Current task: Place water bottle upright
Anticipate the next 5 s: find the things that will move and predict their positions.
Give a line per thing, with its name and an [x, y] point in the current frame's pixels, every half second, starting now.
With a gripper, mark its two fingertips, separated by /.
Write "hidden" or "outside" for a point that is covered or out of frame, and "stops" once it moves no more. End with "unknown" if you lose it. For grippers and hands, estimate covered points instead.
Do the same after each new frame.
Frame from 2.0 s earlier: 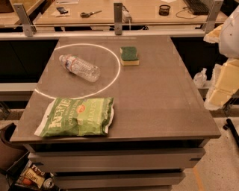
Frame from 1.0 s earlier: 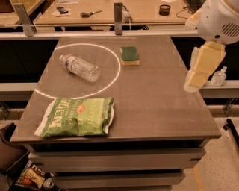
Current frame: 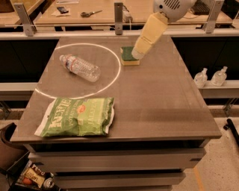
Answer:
robot gripper with yellow fingers: [136, 56]/[158, 7] [115, 51]/[145, 12] [94, 47]/[132, 17] [78, 47]/[121, 24] [70, 56]/[114, 34] [64, 61]/[108, 41] [60, 61]/[104, 40] [54, 69]/[97, 44] [51, 78]/[94, 50] [52, 78]/[94, 50] [56, 78]/[92, 53]

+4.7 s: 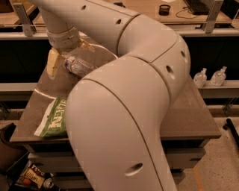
clear plastic water bottle: [81, 68] [81, 68] [80, 68] [80, 68] [79, 68] [78, 68] [78, 66] [81, 62] [82, 55] [79, 49] [75, 44]
robot gripper with yellow fingers: [52, 78]/[94, 50] [58, 78]/[91, 54] [63, 77]/[88, 58] [67, 76]/[85, 61] [69, 75]/[83, 62] [70, 74]/[82, 62] [71, 72]/[83, 59] [73, 67]/[86, 55] [74, 59]/[88, 49] [71, 53]/[83, 44] [67, 49]/[77, 40]

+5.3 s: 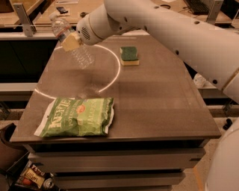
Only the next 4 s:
clear plastic water bottle: [72, 41] [65, 41] [58, 41] [58, 44] [61, 47] [66, 50] stops
robot gripper with yellow fingers: [63, 47]/[72, 38] [56, 47]/[65, 38] [50, 48]/[59, 38] [49, 49]/[58, 40] [52, 52]/[61, 43] [57, 54]/[66, 46] stops

